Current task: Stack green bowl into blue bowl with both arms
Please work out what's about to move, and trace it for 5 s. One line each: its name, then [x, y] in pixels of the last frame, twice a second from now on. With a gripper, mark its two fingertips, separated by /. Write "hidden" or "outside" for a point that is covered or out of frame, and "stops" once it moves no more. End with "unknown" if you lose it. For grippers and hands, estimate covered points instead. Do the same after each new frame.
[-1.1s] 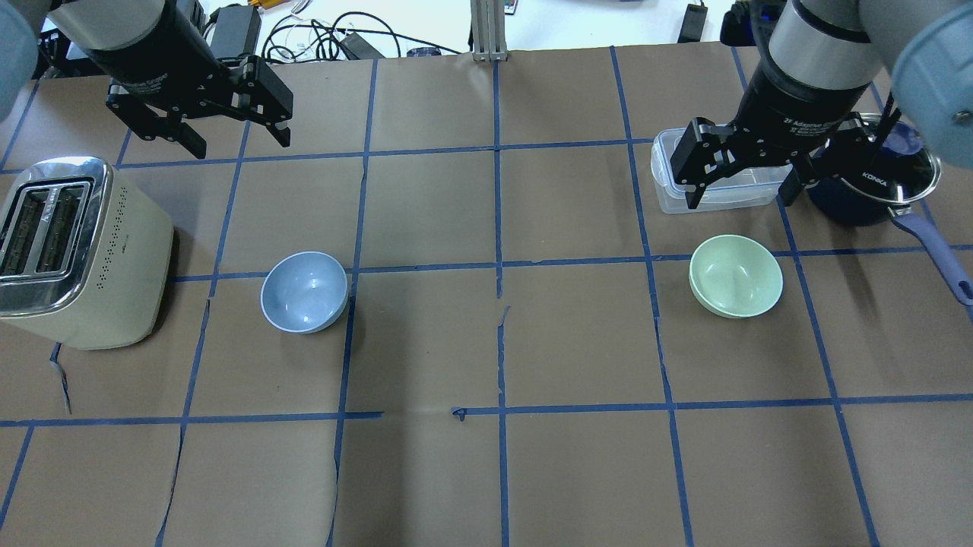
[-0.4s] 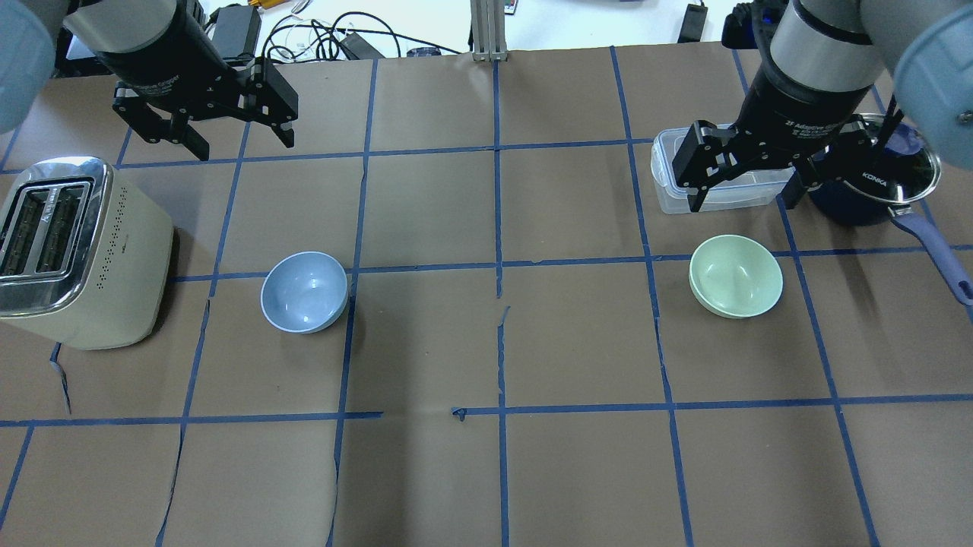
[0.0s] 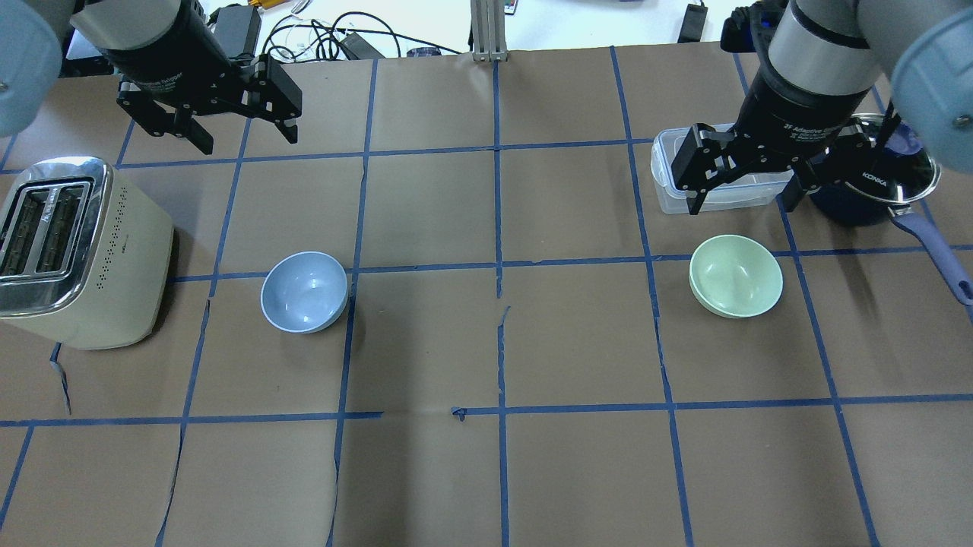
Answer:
blue bowl: [304, 292] [304, 292] [304, 292] [304, 292] [304, 292] [304, 292] [309, 290] [331, 279] [425, 261] [470, 264] [492, 274]
green bowl: [736, 277] [736, 277] [736, 277] [736, 277] [736, 277] [736, 277] [736, 277] [736, 277] [738, 277] [744, 263] [751, 245]
robot's left gripper: [209, 150]/[289, 141] [214, 152]/[293, 144] [214, 158]/[293, 150] [213, 160]/[292, 154] [209, 220]/[277, 218] [232, 278]/[288, 278] [261, 302]/[291, 302] [294, 283]/[297, 283] [381, 264]/[384, 263] [464, 285]/[467, 284] [472, 292]/[476, 291]
robot's right gripper: [694, 208]/[780, 206] [693, 212]/[779, 210] [693, 217]/[778, 215] [693, 217]/[778, 215] [688, 232]/[768, 231] [686, 228]/[756, 229] [670, 250]/[731, 248] [666, 261]/[724, 257] [676, 272]/[725, 270] [702, 273]/[707, 273] [708, 259]/[710, 259]

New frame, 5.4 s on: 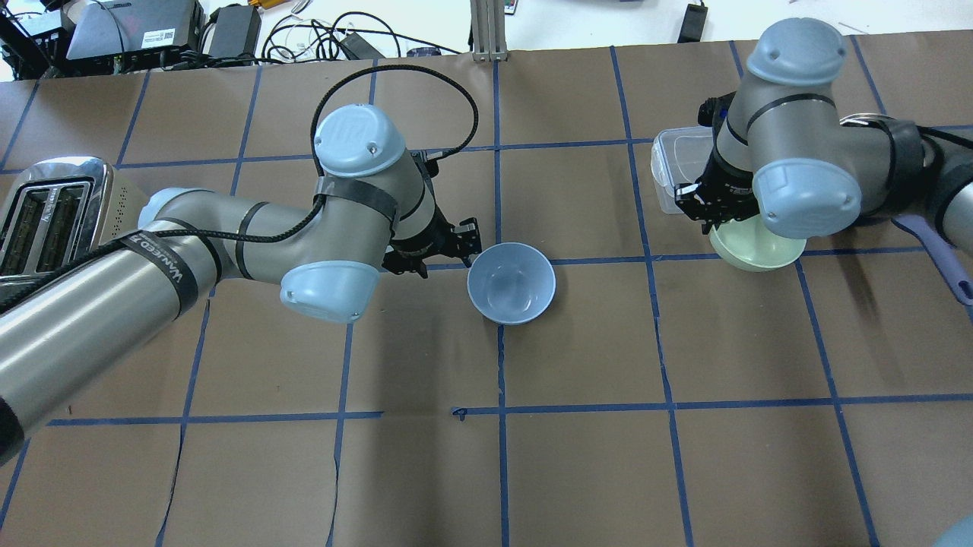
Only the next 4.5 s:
green bowl: [757, 229] [690, 208] [585, 218] [528, 246] [522, 259] [515, 271] [511, 280] stops
robot's left gripper: [434, 273]/[467, 264] [329, 183]/[397, 172] [217, 167]/[295, 163] [204, 170]/[282, 167] [208, 146]/[285, 142] [213, 155]/[289, 151] [211, 158]/[288, 153] [214, 161]/[292, 151] [216, 168]/[294, 158] [217, 174]/[295, 165]
robot's right gripper: [706, 229]/[709, 229] [639, 200]/[641, 200] [530, 208]/[532, 209] [485, 239]/[488, 240] [480, 255]/[482, 256] [465, 247]/[498, 255] [496, 184]/[554, 199] [585, 158]/[653, 163] [650, 189]/[729, 189] [662, 206]/[743, 207]

